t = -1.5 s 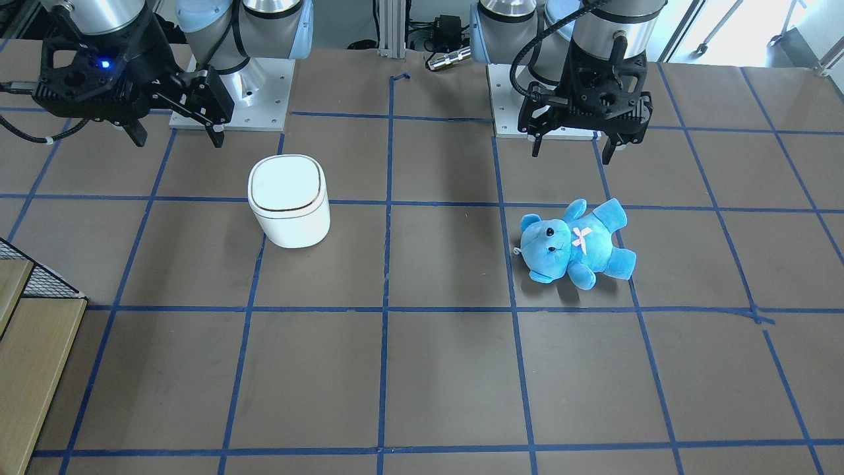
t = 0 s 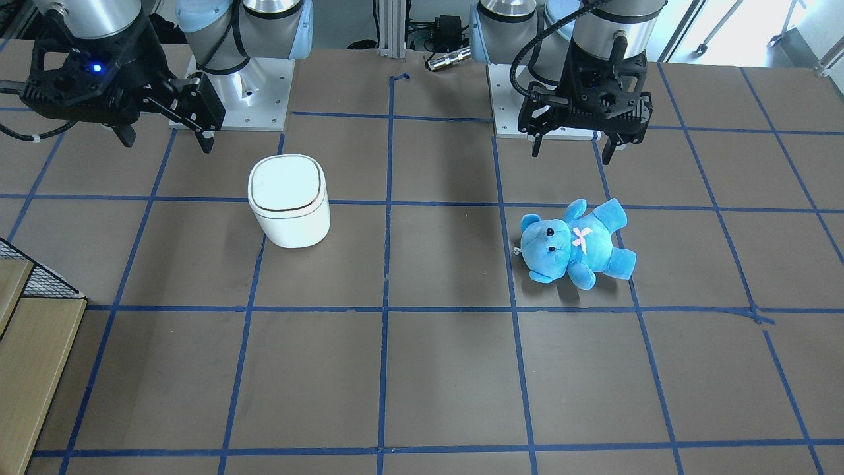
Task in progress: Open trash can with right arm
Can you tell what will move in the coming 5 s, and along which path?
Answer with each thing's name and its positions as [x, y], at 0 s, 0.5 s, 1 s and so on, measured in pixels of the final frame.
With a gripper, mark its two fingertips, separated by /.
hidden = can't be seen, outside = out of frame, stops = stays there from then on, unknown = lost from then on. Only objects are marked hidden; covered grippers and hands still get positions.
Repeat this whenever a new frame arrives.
robot's right gripper: [206, 147]/[134, 140] [207, 150]/[136, 141] [202, 155]/[130, 146] [200, 162]/[129, 153] [201, 161]/[130, 152] [205, 140]/[134, 132] [211, 132]/[166, 127] [209, 131]/[208, 131] [229, 140]/[229, 140] [242, 157]/[242, 157] [251, 167]/[251, 167]

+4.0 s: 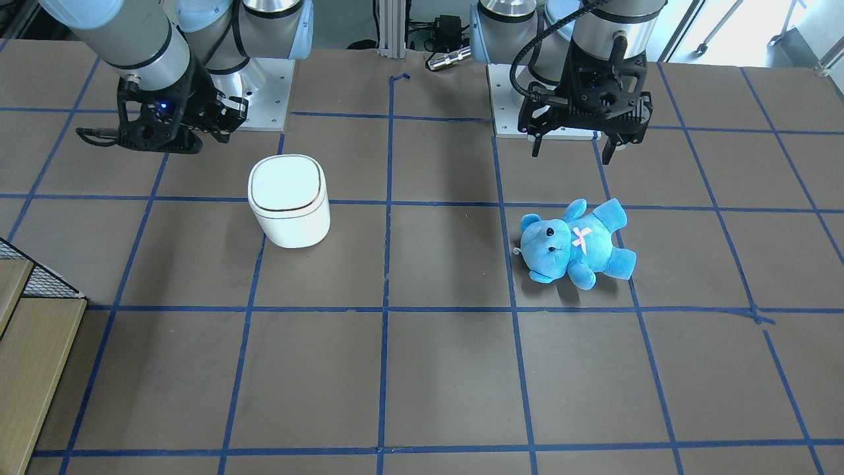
robot's right gripper: [228, 139]/[228, 139] [242, 156]/[242, 156] [251, 167]/[250, 167] [256, 173]/[256, 173] [259, 176]/[258, 176] [259, 178]/[259, 178] [252, 173]/[246, 173] [237, 156]/[193, 152] [207, 146]/[137, 137] [203, 139]/[131, 131] [207, 139]/[135, 131]

